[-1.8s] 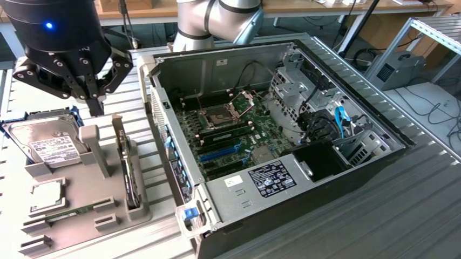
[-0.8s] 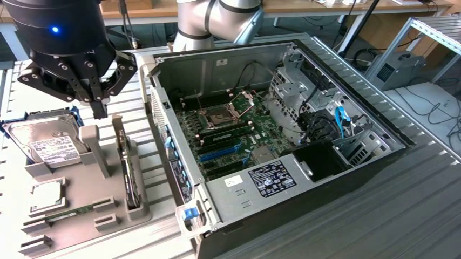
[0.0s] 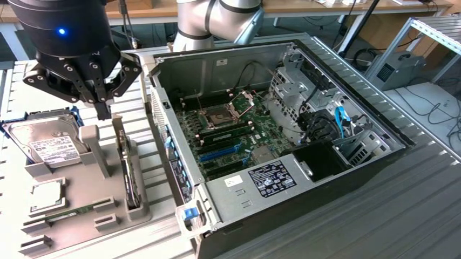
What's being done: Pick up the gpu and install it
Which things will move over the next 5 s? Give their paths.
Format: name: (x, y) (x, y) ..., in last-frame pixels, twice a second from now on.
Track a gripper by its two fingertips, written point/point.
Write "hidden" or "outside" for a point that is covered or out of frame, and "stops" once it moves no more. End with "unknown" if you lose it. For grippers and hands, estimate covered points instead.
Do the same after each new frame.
gripper: (158, 103)/(158, 103) (159, 104)/(159, 104) (161, 106)/(161, 106) (165, 110)/(164, 110) (166, 112)/(166, 112) (169, 114)/(168, 114) (172, 116)/(171, 116) stops

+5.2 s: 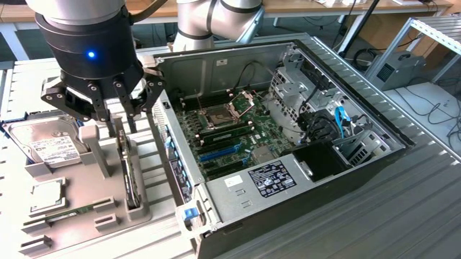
gripper: (175, 117)/(170, 118) (182, 116)/(162, 118) (182, 116)/(162, 118) (182, 117)/(162, 119) (182, 118)/(162, 120) (183, 120)/(163, 121) (183, 120)/(163, 122) (183, 121)/(163, 123) (183, 122)/(163, 124) (183, 127)/(164, 128) (183, 132)/(164, 134)

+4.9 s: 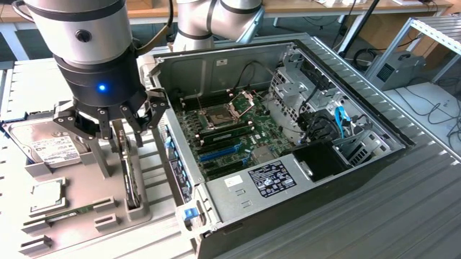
gripper: (183, 132)/(164, 134) (183, 136)/(165, 138) (184, 139)/(165, 141) (184, 139)/(165, 141) (184, 140)/(165, 142) (184, 141)/(166, 143) (184, 142)/(166, 144) (184, 142)/(166, 144) (182, 143)/(164, 145) (180, 144)/(163, 147) (180, 146)/(163, 148)

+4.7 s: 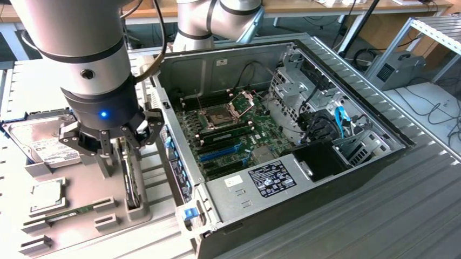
gripper: (180, 145)/(163, 147) (180, 147)/(163, 149) (180, 148)/(162, 150) (180, 150)/(163, 152) (180, 150)/(162, 152) (179, 149)/(162, 151) (178, 149)/(161, 151) (177, 148)/(160, 150) (176, 150)/(159, 152) (176, 152)/(159, 154) (176, 153)/(159, 155)

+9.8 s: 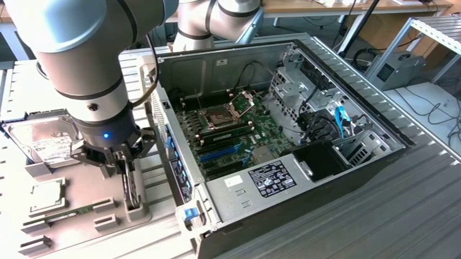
graphics card: (127, 168) (127, 168) (126, 167) (126, 166) (125, 166) (125, 165) (125, 164) (124, 162) (123, 161) stops
gripper: (172, 158)/(164, 159) (172, 157)/(164, 158) (172, 156)/(164, 157) (172, 155)/(164, 156) (172, 154)/(164, 155) (171, 153)/(163, 154) (171, 152)/(163, 153) (171, 150)/(163, 151) (171, 149)/(163, 150) stops

